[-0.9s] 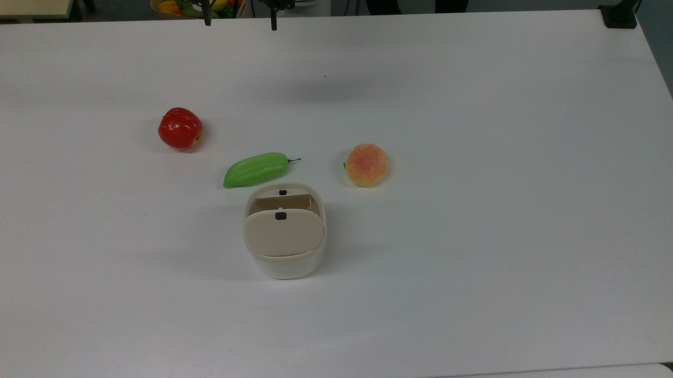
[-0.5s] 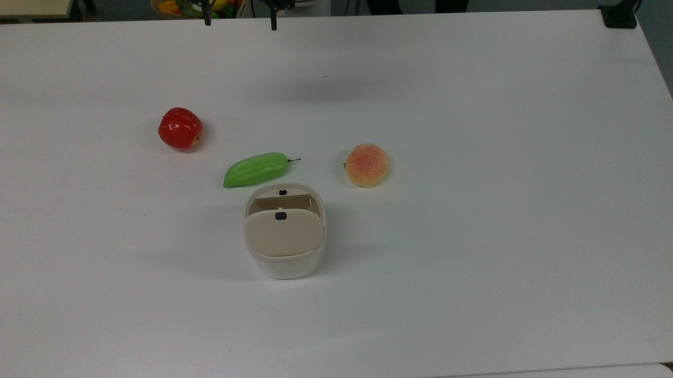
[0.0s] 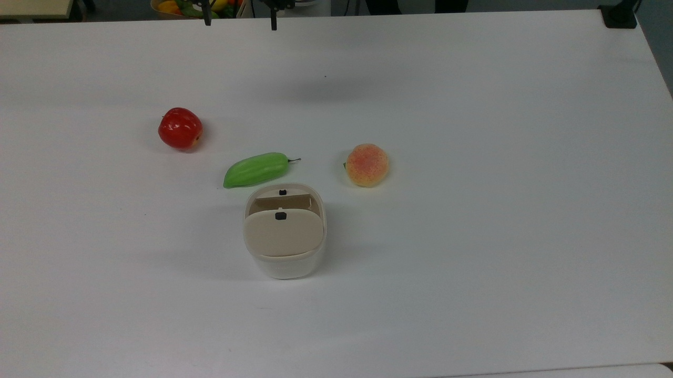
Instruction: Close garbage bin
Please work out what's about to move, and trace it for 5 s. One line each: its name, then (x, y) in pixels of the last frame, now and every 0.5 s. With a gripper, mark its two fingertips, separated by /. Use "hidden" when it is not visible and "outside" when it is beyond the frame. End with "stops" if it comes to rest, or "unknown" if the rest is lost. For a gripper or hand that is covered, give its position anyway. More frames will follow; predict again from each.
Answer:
gripper: (213, 27)/(272, 31) (216, 29)/(274, 31) (219, 30)/(277, 32) (237, 37)/(261, 37) (249, 39)/(249, 39) (255, 76)/(255, 76) (254, 129)/(255, 129) (254, 185)/(255, 185) (273, 223)/(273, 223) (276, 227)/(277, 227) (280, 215)/(280, 215)

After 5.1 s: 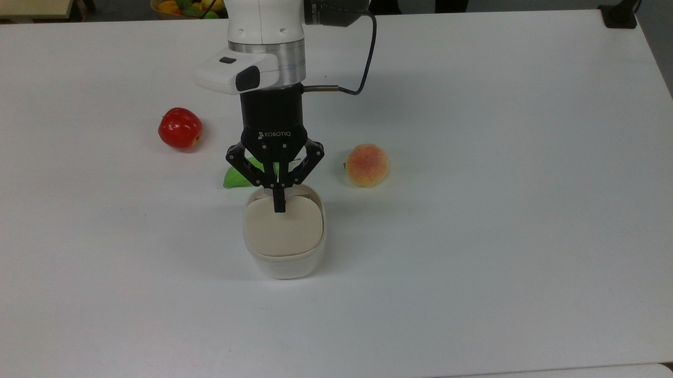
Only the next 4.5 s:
gripper: (280, 212)/(281, 212) (281, 200)/(282, 200) (283, 201)/(284, 201) (285, 205)/(285, 205) (285, 205)/(285, 205) (281, 160)/(281, 160) (278, 81)/(278, 81) (272, 35)/(277, 35) (249, 31)/(296, 35) unknown

